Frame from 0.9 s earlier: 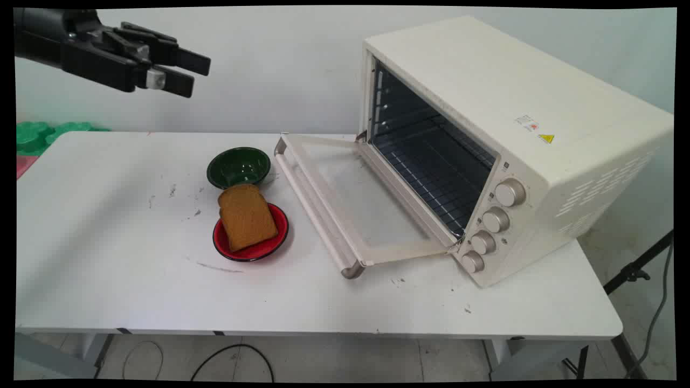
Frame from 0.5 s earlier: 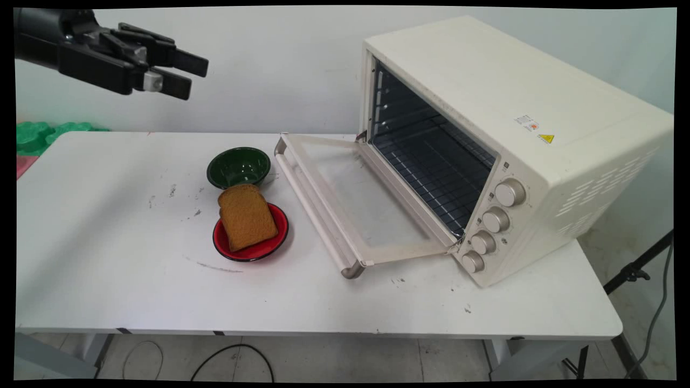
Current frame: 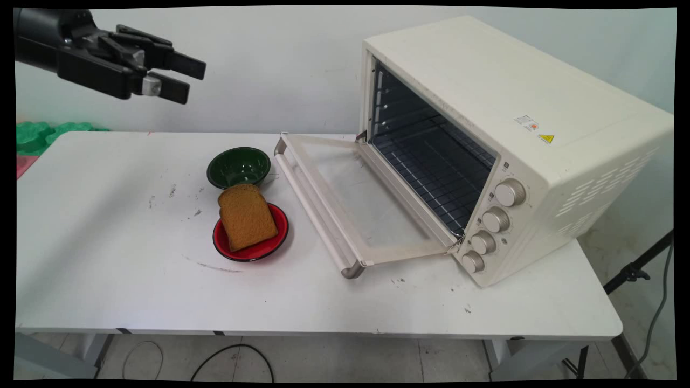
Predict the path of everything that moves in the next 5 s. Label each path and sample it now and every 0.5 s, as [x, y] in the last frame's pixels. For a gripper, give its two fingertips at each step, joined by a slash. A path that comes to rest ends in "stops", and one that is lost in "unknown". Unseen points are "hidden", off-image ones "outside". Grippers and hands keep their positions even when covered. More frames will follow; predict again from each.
black robot gripper: [187, 94]/[204, 71] [185, 106]/[201, 79] [183, 131]/[198, 99] [186, 159]/[199, 121] [197, 185]/[206, 145] [226, 209]/[229, 169] [253, 222]/[252, 192] [270, 221]/[277, 212] [291, 224]/[297, 221] [308, 226]/[311, 221] [319, 220]/[322, 216]

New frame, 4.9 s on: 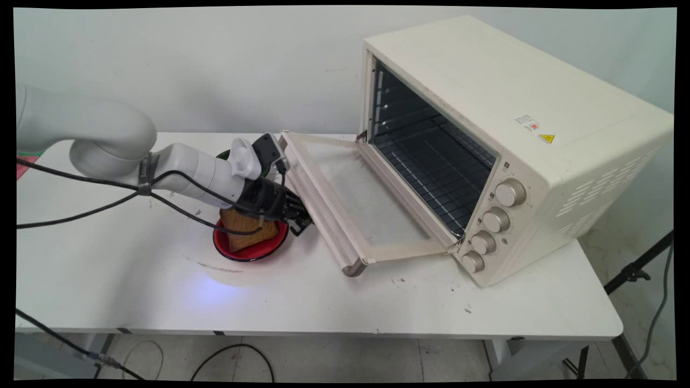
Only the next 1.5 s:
oven door with glass window: [363, 196] [366, 188] [373, 179] [381, 169]
black robot gripper: [316, 223]/[319, 219] [327, 212]/[329, 208] [344, 194]/[346, 190] [362, 180]/[364, 176]

